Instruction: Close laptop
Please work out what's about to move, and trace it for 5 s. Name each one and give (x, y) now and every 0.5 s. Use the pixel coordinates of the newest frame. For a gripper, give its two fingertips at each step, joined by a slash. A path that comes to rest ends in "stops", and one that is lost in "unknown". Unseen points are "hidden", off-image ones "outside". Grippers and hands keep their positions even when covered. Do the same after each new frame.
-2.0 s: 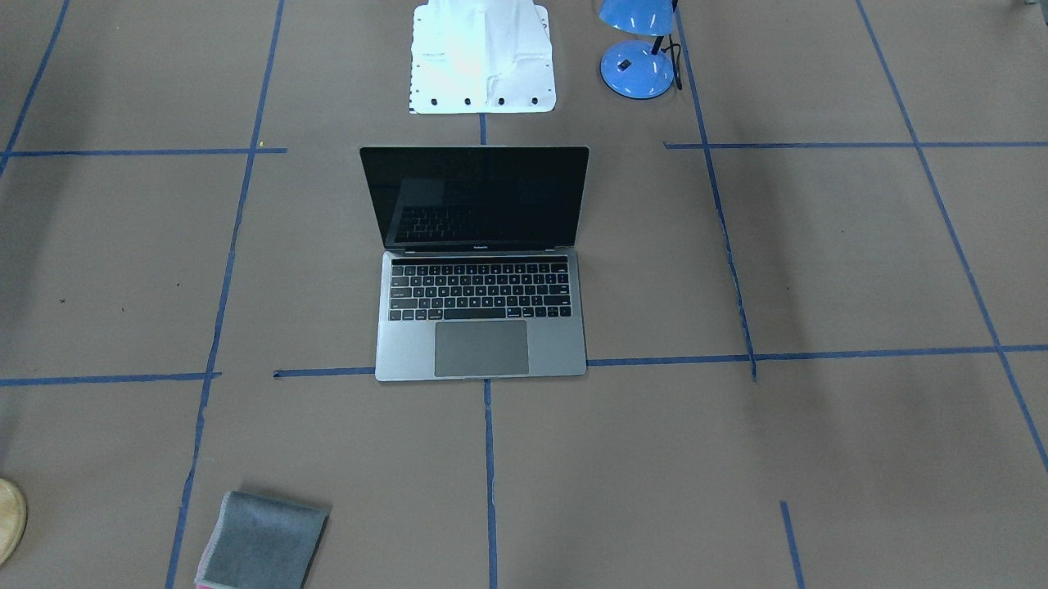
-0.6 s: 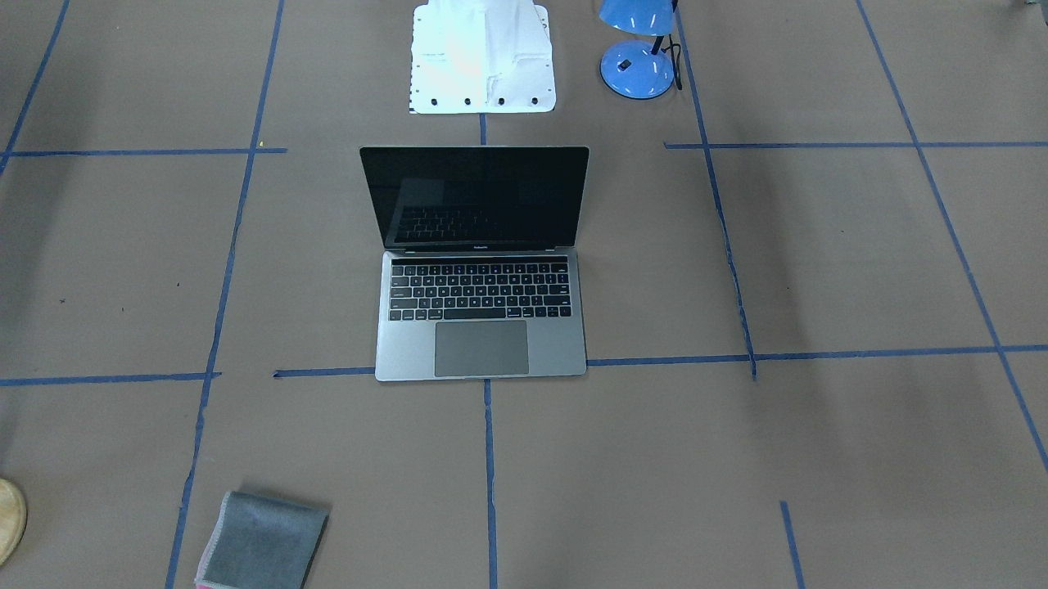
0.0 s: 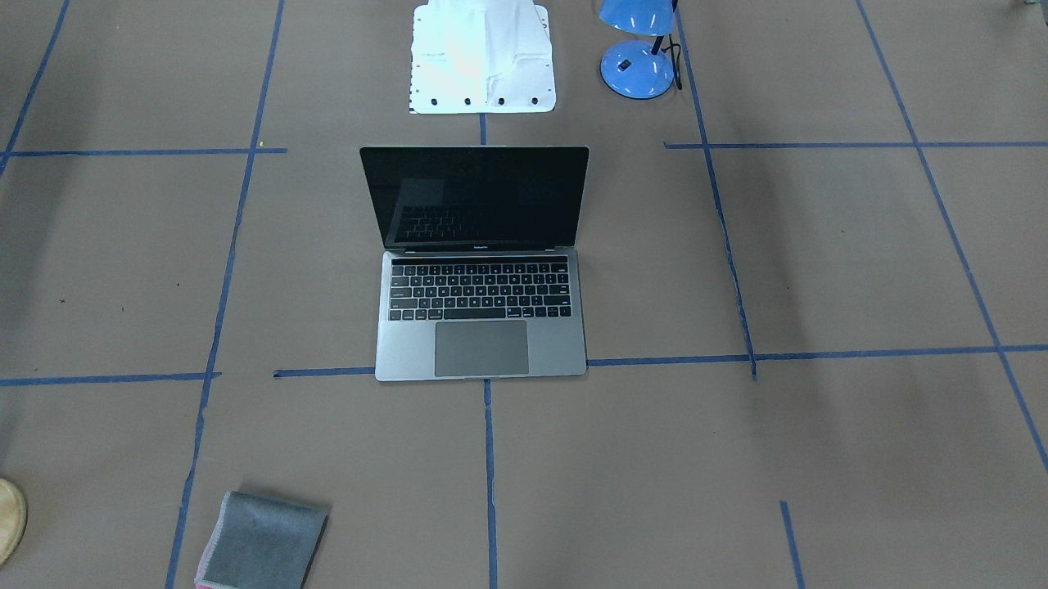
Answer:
robot's left gripper: outside outside (1034, 223)/(974, 223) (893, 229)/(856, 228) (764, 220)/(749, 218) (693, 201)/(684, 199) (655, 175)/(655, 175) (604, 159)/(604, 159) (565, 153)/(564, 153) (548, 150)/(547, 150) (547, 153)/(547, 152)
robot's right gripper: outside outside outside outside (9, 146)/outside (178, 162)/(160, 168) (260, 157)/(260, 157) (311, 150)/(311, 150) (370, 150)/(370, 150) (396, 154)/(396, 154) (399, 155)/(399, 155)

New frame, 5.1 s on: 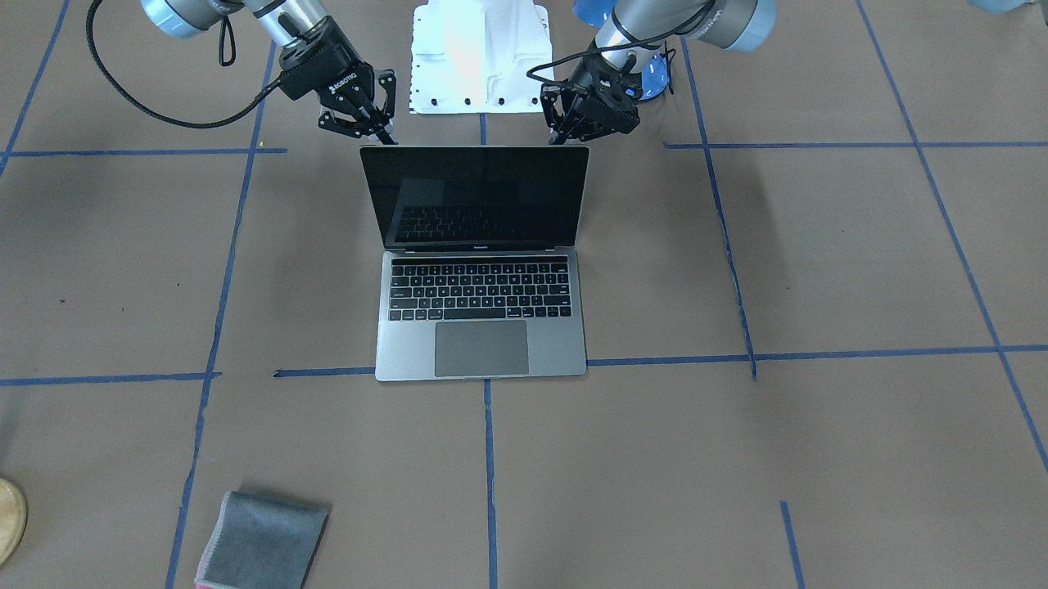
gray laptop: (478, 263) (478, 263) (478, 263) (478, 263) (478, 275) (478, 289) (479, 302) (480, 313) stops
robot's left gripper: (548, 154)/(547, 154) (552, 162)/(552, 162) (551, 169)/(550, 169) (556, 179)/(555, 179) (552, 195)/(552, 195) (549, 213)/(549, 213) (551, 219)/(550, 219) (552, 261)/(551, 261) (553, 289)/(552, 289) (547, 318)/(547, 318) (545, 343)/(545, 343)
robot's right gripper: (399, 155)/(399, 155) (408, 154)/(408, 154) (407, 161)/(407, 161) (417, 175)/(417, 175) (415, 187)/(415, 187) (426, 221)/(426, 221) (430, 261)/(430, 261) (431, 283)/(431, 283) (430, 302)/(430, 302) (434, 325)/(434, 325) (437, 335)/(437, 335)

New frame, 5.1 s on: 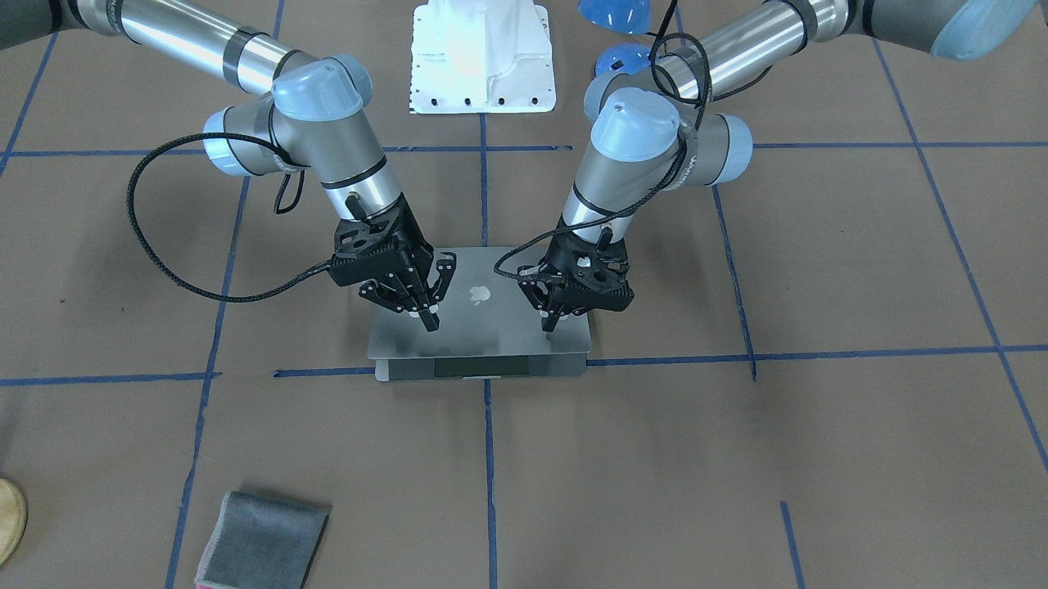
robot's left gripper: (546, 346)/(545, 346) (551, 362)/(551, 362) (550, 368)/(549, 368) (549, 370)/(548, 370) (603, 364)/(575, 360) (747, 345)/(683, 342) (907, 272)/(840, 271) outside/(1026, 225) outside outside outside
robot's right gripper: (438, 336)/(438, 336) (446, 348)/(446, 348) (442, 352)/(442, 352) (440, 354)/(440, 354) (410, 345)/(405, 346) (318, 294)/(262, 302) (162, 218)/(79, 227) (16, 200)/outside outside outside outside

